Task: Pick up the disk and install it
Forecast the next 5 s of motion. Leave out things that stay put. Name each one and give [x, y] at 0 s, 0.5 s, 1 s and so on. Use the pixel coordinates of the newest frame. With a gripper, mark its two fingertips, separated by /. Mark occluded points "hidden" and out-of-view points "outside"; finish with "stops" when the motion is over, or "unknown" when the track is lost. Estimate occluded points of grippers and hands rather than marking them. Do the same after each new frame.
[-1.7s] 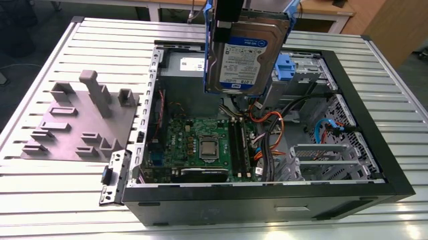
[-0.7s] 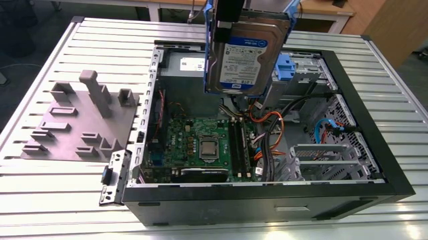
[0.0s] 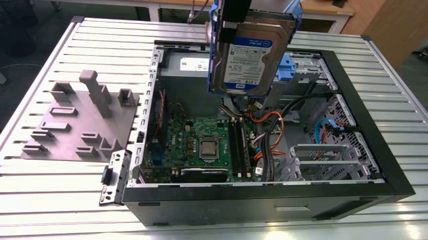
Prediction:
hard disk in blue caddy: [248, 53] [249, 53] [249, 53] [250, 54] [250, 55] [250, 56] [250, 56] [250, 57] [251, 58] [252, 62] [253, 64]
gripper: [228, 30]/[228, 40] [229, 30]/[229, 40] [229, 30]/[230, 41] [229, 31]/[230, 42] [230, 33]/[230, 43] [230, 33]/[230, 44] [230, 33]/[230, 44] [230, 33]/[230, 44] [230, 35]/[230, 46] [230, 38]/[231, 49] [231, 40]/[231, 52]

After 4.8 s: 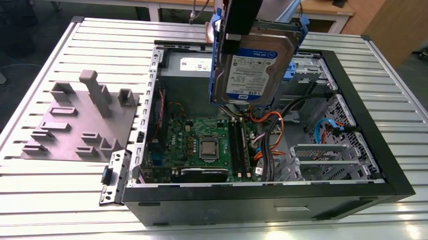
hard disk in blue caddy: [252, 64] [254, 65] [255, 66] [261, 68] [263, 70] [263, 72] stops
gripper: [231, 39]/[231, 51] [231, 40]/[232, 52] [233, 42]/[234, 54] [240, 44]/[242, 56] [242, 46]/[244, 58] [242, 48]/[244, 60] stops

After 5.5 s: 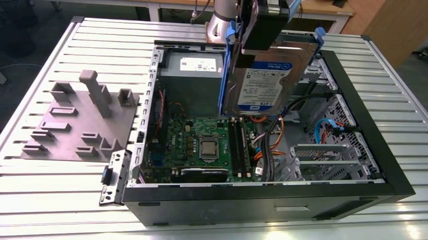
hard disk in blue caddy: [265, 75] [271, 79] [277, 83] [282, 88] [287, 95] [294, 99] [299, 101] [299, 101] [299, 101] [300, 102] [304, 103]
gripper: [243, 51]/[245, 64] [247, 55]/[250, 68] [257, 58]/[260, 71] [261, 64]/[264, 78] [265, 71]/[269, 86] [273, 75]/[277, 91] [278, 77]/[282, 92] [278, 77]/[282, 92] [278, 77]/[282, 92] [278, 78]/[283, 93] [281, 79]/[285, 95]

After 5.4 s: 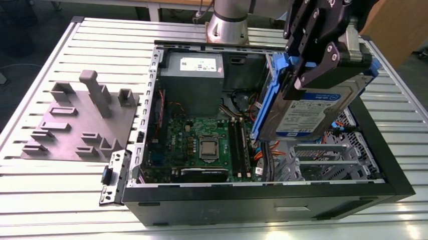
hard disk in blue caddy: [308, 103] [314, 107] [318, 111] [324, 114] [330, 116] [336, 117] [342, 119] [347, 120] [351, 120] [353, 121] [354, 122]
gripper: [288, 80]/[293, 95] [293, 83]/[298, 98] [297, 88]/[303, 104] [305, 91]/[311, 108] [311, 94]/[317, 110] [316, 95]/[323, 111] [324, 96]/[331, 112] [329, 98]/[337, 114] [333, 99]/[340, 115] [335, 100]/[343, 116] [337, 101]/[345, 117]

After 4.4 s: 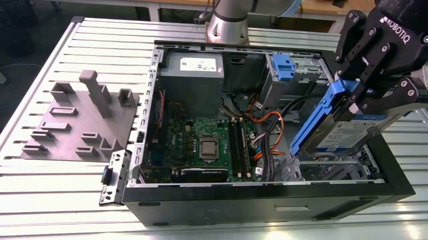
gripper: [335, 100]/[342, 116] [337, 101]/[344, 117] [339, 102]/[347, 118] [340, 103]/[348, 119] [339, 104]/[347, 120] [339, 105]/[346, 121] [338, 107]/[345, 122] [337, 108]/[344, 124] [335, 110]/[342, 126] stops

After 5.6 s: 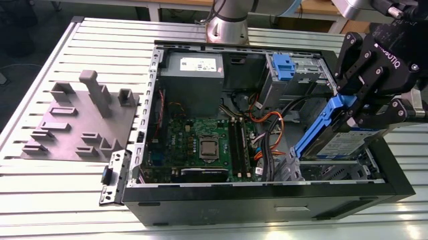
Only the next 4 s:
hard disk in blue caddy: [352, 129] [340, 140] [328, 151] [317, 162] stops
gripper: [334, 112]/[341, 128] [334, 112]/[341, 128] [331, 112]/[340, 132] [328, 116]/[337, 135] [325, 119]/[333, 139] [323, 123]/[330, 142] [320, 126]/[327, 145] [318, 130]/[325, 148] [317, 131]/[324, 149]

